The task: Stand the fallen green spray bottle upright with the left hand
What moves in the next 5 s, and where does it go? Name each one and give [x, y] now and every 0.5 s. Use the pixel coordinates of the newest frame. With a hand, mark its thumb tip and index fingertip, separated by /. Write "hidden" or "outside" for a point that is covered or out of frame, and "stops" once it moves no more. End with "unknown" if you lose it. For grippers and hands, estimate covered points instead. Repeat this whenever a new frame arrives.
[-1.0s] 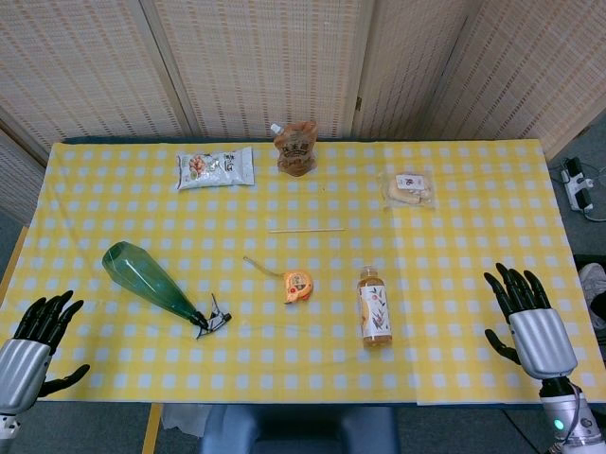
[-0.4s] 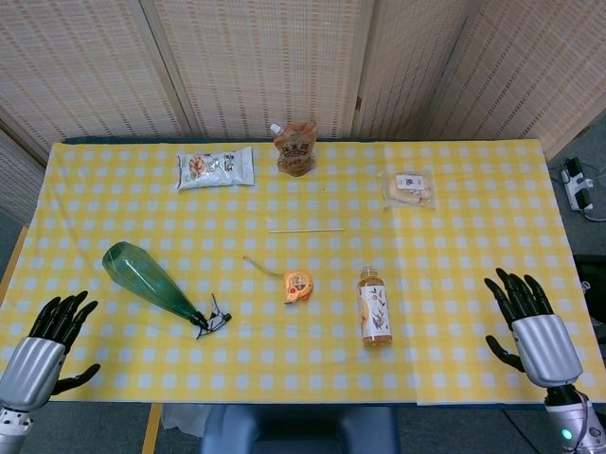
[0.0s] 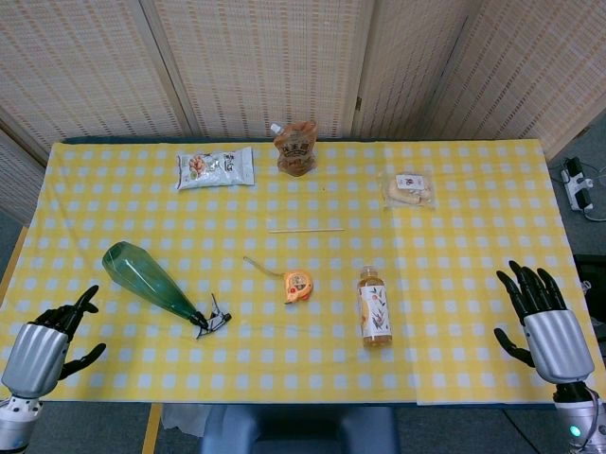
green spray bottle: [155, 284] [155, 284] [155, 284] [155, 284] [155, 283] [155, 280] [156, 273] [149, 280] [145, 295] [151, 296] [152, 297]
left robot hand: [104, 345]/[97, 287] [134, 337]/[142, 293] [150, 334]/[167, 294] [157, 329]/[178, 292] [167, 325]/[187, 293] [169, 313]/[182, 289] [165, 301]/[170, 276] [144, 296]/[145, 269] [134, 301]/[134, 273] [140, 301]/[141, 274] [142, 302]/[143, 275]
right robot hand: [496, 329]/[498, 271] [493, 327]/[496, 269] [497, 324]/[502, 265] [505, 323]/[512, 265] [513, 327]/[521, 267] [509, 333]/[514, 273] [501, 337]/[503, 278] [490, 343]/[487, 285] [486, 346]/[481, 288] stops

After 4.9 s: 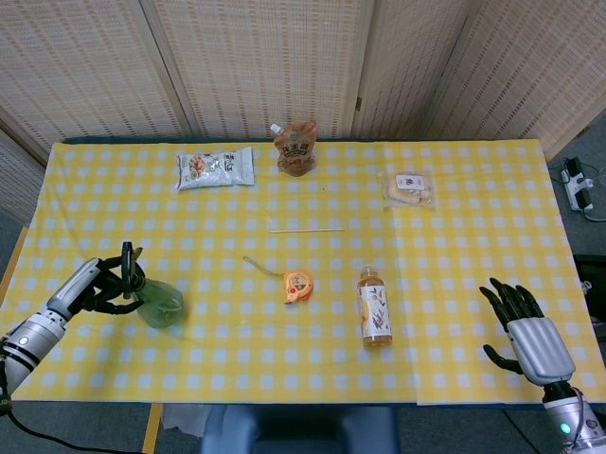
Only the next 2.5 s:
left robot hand: [142, 302]/[143, 275] [141, 302]/[144, 275] [140, 303]/[144, 268] [128, 309]/[133, 257] [91, 316]/[87, 255] [56, 319]/[42, 257]

